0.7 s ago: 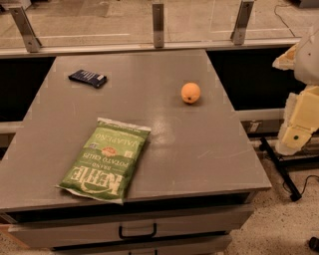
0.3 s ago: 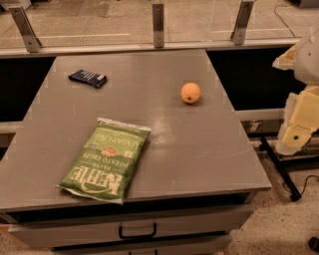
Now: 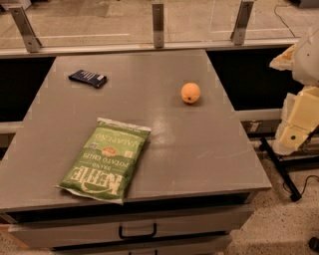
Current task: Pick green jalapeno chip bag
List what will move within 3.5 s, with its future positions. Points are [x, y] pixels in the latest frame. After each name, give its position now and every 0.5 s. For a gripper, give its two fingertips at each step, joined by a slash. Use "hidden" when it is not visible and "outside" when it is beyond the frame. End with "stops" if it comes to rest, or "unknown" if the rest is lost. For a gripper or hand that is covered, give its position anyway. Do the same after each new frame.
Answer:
green jalapeno chip bag: [105, 160] [105, 160] [105, 160] [105, 160] [104, 160] [82, 149] [61, 138] [47, 131]
robot gripper: [280, 151]/[271, 65] [222, 162]/[213, 85] [175, 173]/[167, 101] [139, 180]/[133, 113] [117, 180]/[114, 120] [90, 150]/[89, 111] [64, 121]/[63, 102] [46, 101]/[46, 96]

